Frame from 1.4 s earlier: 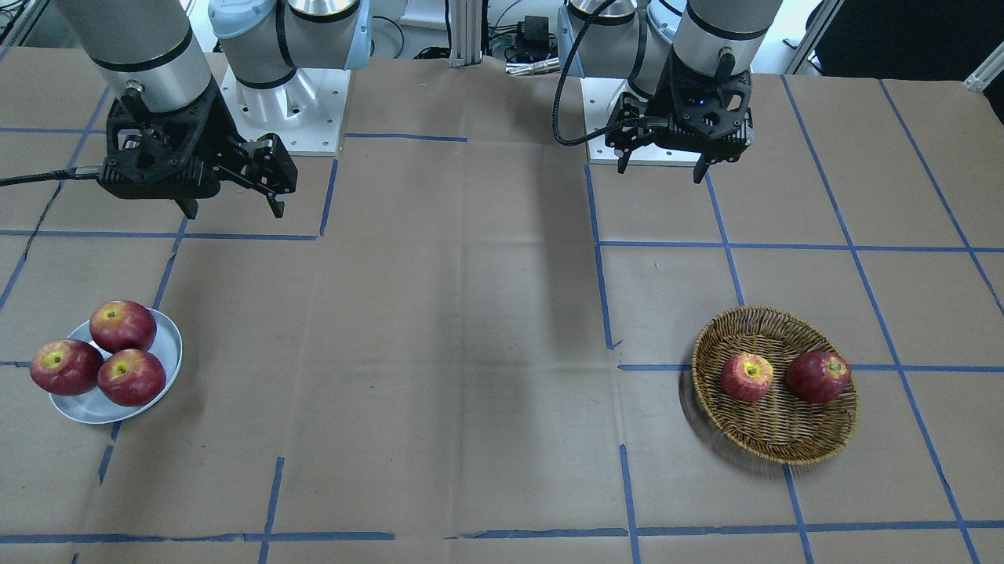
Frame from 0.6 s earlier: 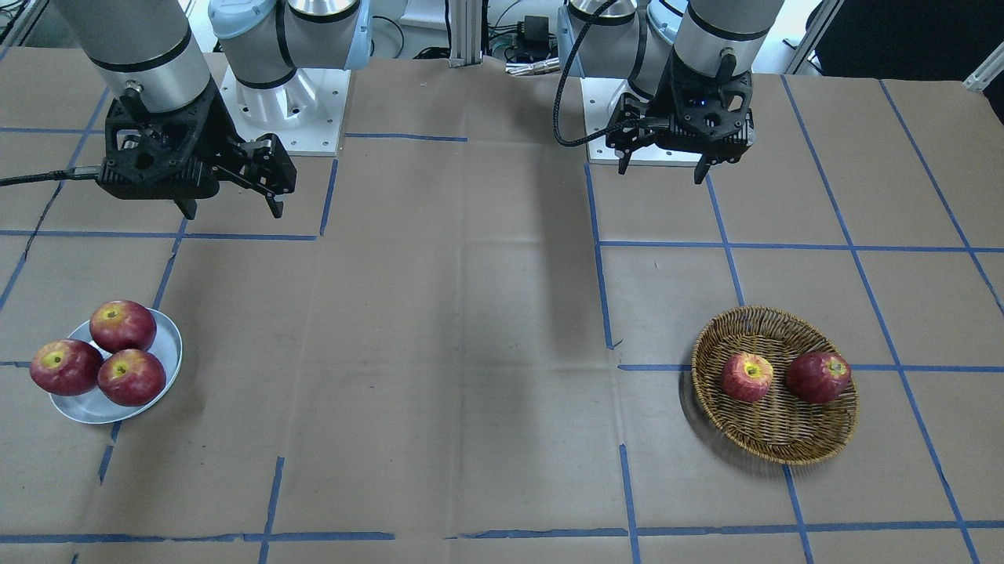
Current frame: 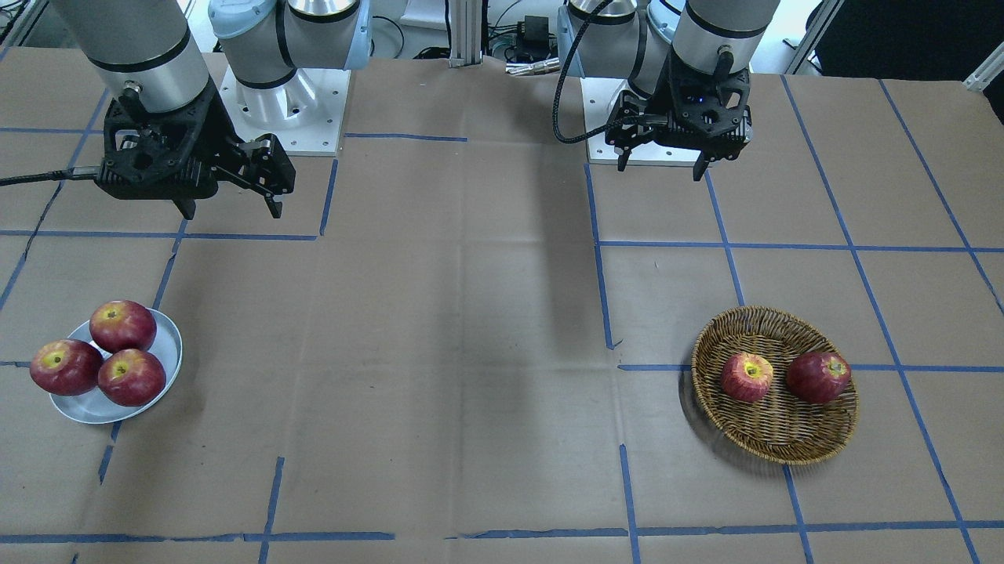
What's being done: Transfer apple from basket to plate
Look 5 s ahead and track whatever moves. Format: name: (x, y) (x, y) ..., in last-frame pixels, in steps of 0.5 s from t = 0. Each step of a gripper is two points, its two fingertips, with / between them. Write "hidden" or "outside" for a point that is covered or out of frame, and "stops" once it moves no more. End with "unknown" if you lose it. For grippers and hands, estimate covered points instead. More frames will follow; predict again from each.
red-yellow apple: (748, 376) (748, 376) (748, 376) (748, 376) (748, 376) (748, 376) (748, 376) (742, 378) (731, 383) (690, 385) (593, 383)
robot's left gripper: (692, 178)/(623, 168) (696, 178)/(628, 168) (700, 196)/(631, 188) (709, 263)/(641, 248) (758, 337)/(695, 316) (778, 381)/(718, 359) (769, 389)/(712, 367) (770, 388)/(716, 367) (758, 388)/(722, 374) (713, 387)/(679, 378) (584, 383)/(550, 378)

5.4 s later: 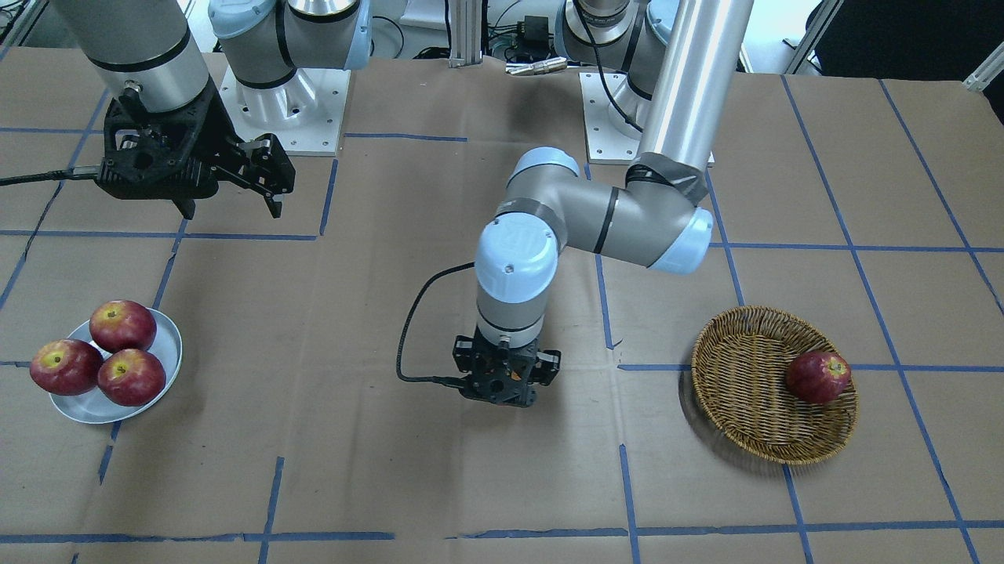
red-yellow apple: (505, 381) (488, 377) (471, 374) (458, 371) stops
robot's left gripper: (493, 383)/(461, 377) (478, 375)/(447, 369) (476, 374)/(444, 368) (478, 373)/(439, 365) (500, 355)/(441, 341) (586, 278)/(519, 260) (657, 208)/(586, 191) (689, 201)/(616, 189) stops
robot's right gripper: (276, 210)/(196, 211) (276, 210)/(196, 211) (276, 210)/(196, 211) (275, 210)/(196, 211) (276, 210)/(197, 211) (279, 215)/(200, 215) (336, 254)/(259, 252) (430, 292)/(358, 289) (473, 335)/(408, 332) (488, 363)/(428, 361) (488, 372)/(431, 371)

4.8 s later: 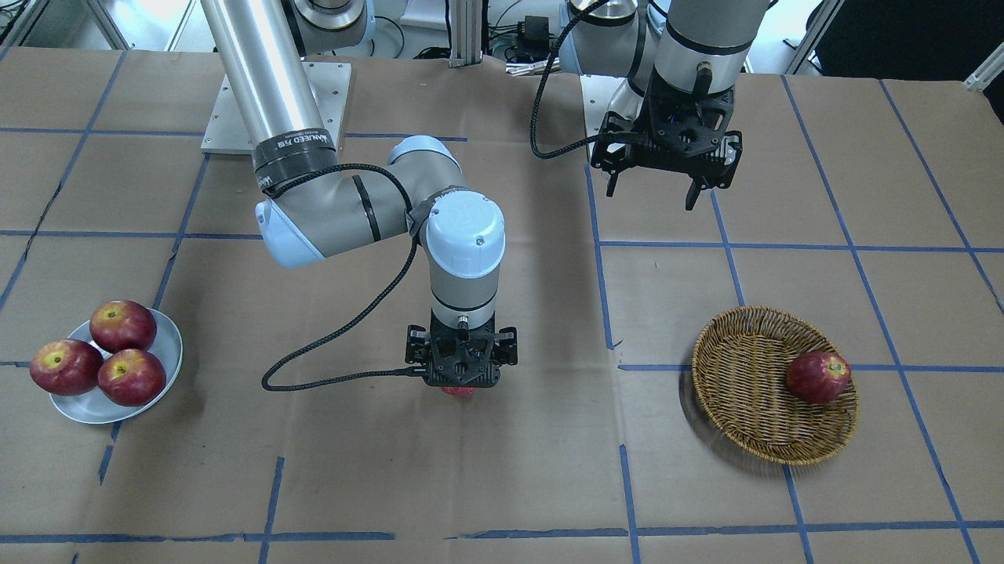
red-yellow apple: (458, 371) (458, 371) (453, 371) (332, 360) (211, 348) (132, 344) (92, 345) (86, 345) stops
robot's right gripper: (489, 370)/(431, 368) (483, 372)/(430, 370) (469, 374)/(434, 373) (405, 355)/(367, 353) (254, 342)/(211, 344) (138, 336)/(95, 343) (114, 337)/(73, 345) (115, 339)/(74, 348) (113, 340)/(72, 348) (114, 338)/(57, 348) (96, 328)/(17, 339)

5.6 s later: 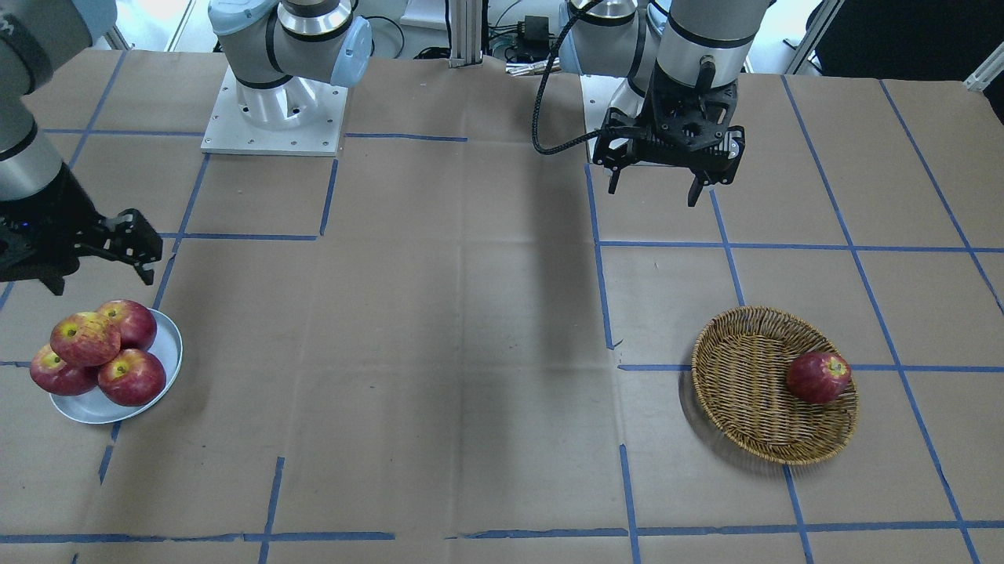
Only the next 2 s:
robot's right gripper: (167, 263)/(84, 270) (262, 212)/(182, 212) (279, 211)/(199, 209) (269, 215)/(190, 215) (267, 215)/(188, 215)

